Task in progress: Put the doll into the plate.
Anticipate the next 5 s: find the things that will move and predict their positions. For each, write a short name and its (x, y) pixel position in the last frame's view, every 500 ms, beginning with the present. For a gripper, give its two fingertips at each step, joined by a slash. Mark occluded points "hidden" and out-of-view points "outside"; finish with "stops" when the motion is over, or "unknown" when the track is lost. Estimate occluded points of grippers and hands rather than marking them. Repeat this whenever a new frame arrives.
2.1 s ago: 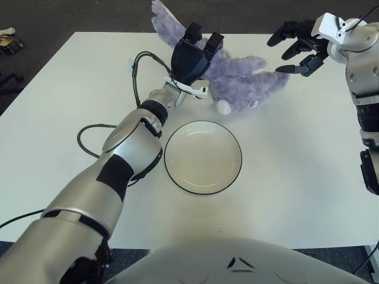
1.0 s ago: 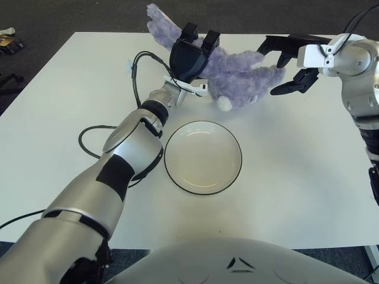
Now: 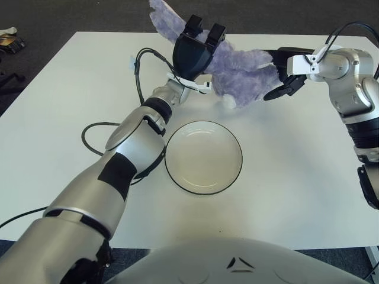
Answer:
purple plush bunny: (224, 60) (225, 59) (226, 58) (227, 56) (227, 55) (229, 56) (230, 57) (233, 58) (237, 58) (236, 62) (232, 66)
left gripper: (206, 59)/(221, 39) (207, 57)/(223, 36) (209, 57)/(225, 34) (210, 55)/(226, 31) (210, 54)/(225, 29) (212, 55)/(226, 28) (214, 56)/(227, 27) (216, 57)/(231, 23) (219, 60)/(235, 18) (220, 68)/(242, 13) (214, 77)/(240, 25)
right gripper: (264, 99)/(255, 54) (264, 99)/(258, 58) (261, 97)/(259, 59) (254, 94)/(261, 58) (254, 90)/(262, 58) (255, 88)/(262, 59) (256, 86)/(263, 60) (258, 86)/(264, 63) (258, 86)/(263, 66) (257, 88)/(261, 66) (255, 91)/(258, 69)

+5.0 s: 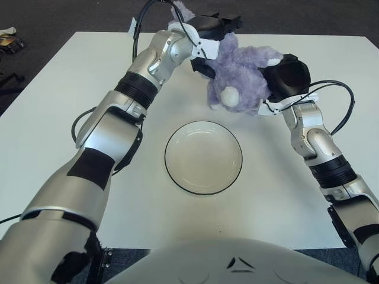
purple plush bunny: (232, 66) (227, 83) (225, 89) (225, 90) (225, 91) (226, 92) (232, 94) (235, 96) (237, 98) (239, 99) (242, 100)
left gripper: (214, 77)/(240, 25) (218, 62)/(248, 11) (213, 63)/(242, 24) (208, 67)/(235, 37) (201, 73)/(228, 51) (196, 78)/(220, 57) (190, 88)/(209, 67) (191, 94)/(209, 72) (194, 99)/(212, 76) (198, 102)/(216, 76) (207, 101)/(225, 67)
right gripper: (255, 91)/(258, 69) (254, 92)/(255, 72) (253, 92)/(253, 72) (253, 93)/(252, 73) (253, 94)/(252, 74) (254, 94)/(253, 73) (259, 92)/(258, 71) (261, 91)/(260, 70) (262, 91)/(261, 70) (264, 90)/(263, 69) (266, 89)/(265, 68)

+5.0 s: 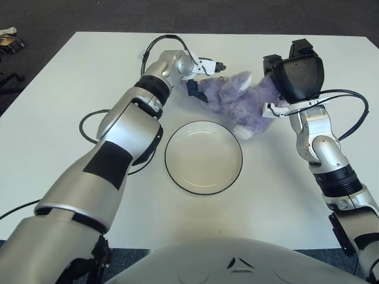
purple plush bunny: (242, 100) (246, 101) (249, 103) (251, 105) (253, 105) (252, 103) (251, 101) (248, 98) (246, 97) (246, 94) (245, 92)
left gripper: (207, 101)/(225, 67) (212, 106)/(228, 73) (215, 109)/(230, 76) (218, 112)/(233, 78) (220, 112)/(234, 77) (222, 108)/(234, 74) (224, 103)/(233, 70) (224, 99)/(233, 66) (223, 96)/(232, 65) (222, 94)/(230, 62) (220, 91)/(228, 60)
right gripper: (266, 89)/(265, 68) (267, 90)/(266, 69) (268, 90)/(268, 70) (270, 90)/(270, 71) (272, 91)/(271, 72) (273, 91)/(273, 73) (274, 91)/(275, 74) (276, 92)/(277, 74) (280, 95)/(282, 67) (292, 94)/(297, 58) (308, 90)/(318, 51)

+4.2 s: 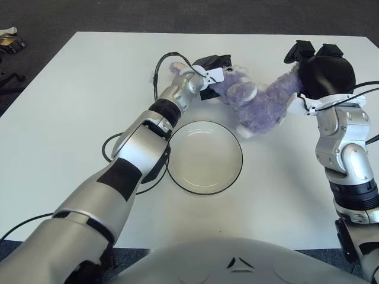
purple plush bunny: (246, 96) (245, 93) (245, 91) (245, 88) (241, 85) (238, 82) (234, 82) (229, 84) (224, 87) (219, 90) (214, 95)
left gripper: (223, 95)/(232, 64) (221, 93)/(229, 61) (220, 91)/(227, 59) (218, 88)/(224, 56) (215, 85)/(221, 52) (212, 84)/(218, 49) (207, 84)/(213, 47) (201, 87)/(207, 50) (195, 91)/(202, 53) (189, 94)/(196, 56) (184, 100)/(191, 60)
right gripper: (282, 96)/(285, 62) (298, 93)/(306, 55) (314, 89)/(327, 49) (330, 85)/(348, 42) (336, 90)/(357, 46) (336, 95)/(359, 51) (330, 103)/(350, 59) (317, 105)/(336, 63) (305, 107)/(323, 67) (291, 107)/(310, 69) (282, 102)/(302, 66)

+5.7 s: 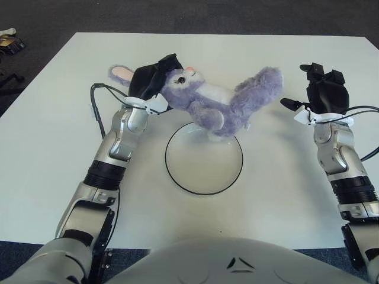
purple plush bunny: (207, 103) (206, 108) (205, 117) (208, 123) (209, 127) (210, 129) (212, 128) (216, 125) (221, 123) (221, 129) (217, 137)
left gripper: (177, 108)/(184, 69) (175, 114)/(181, 75) (171, 122)/(178, 80) (170, 127)/(180, 86) (170, 129)/(182, 89) (170, 130)/(184, 90) (172, 130)/(186, 91) (176, 129)/(188, 89) (179, 130)/(190, 87) (179, 135)/(192, 89) (175, 141)/(193, 92)
right gripper: (281, 101)/(300, 67) (281, 101)/(300, 67) (282, 101)/(301, 67) (282, 102)/(300, 70) (282, 103)/(299, 70) (283, 100)/(299, 68) (284, 99)/(301, 67) (288, 97)/(305, 64) (293, 94)/(311, 62) (294, 94)/(312, 61) (294, 94)/(314, 60)

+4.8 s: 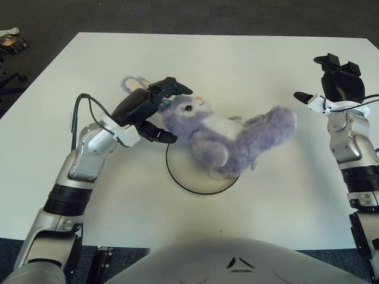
left gripper: (176, 140)/(192, 92) (173, 142)/(193, 93) (169, 138)/(190, 86) (162, 111)/(173, 58) (159, 83)/(159, 38) (152, 66)/(155, 44) (150, 67)/(152, 57) (150, 63)/(152, 59) (149, 65)/(154, 62) stops
right gripper: (294, 94)/(314, 60) (295, 94)/(314, 60) (294, 94)/(313, 61) (295, 95)/(313, 62) (293, 95)/(311, 60) (291, 97)/(309, 63) (288, 94)/(307, 63) (288, 86)/(303, 72) (292, 83)/(297, 80) (288, 91)/(292, 87) (284, 99)/(287, 95)

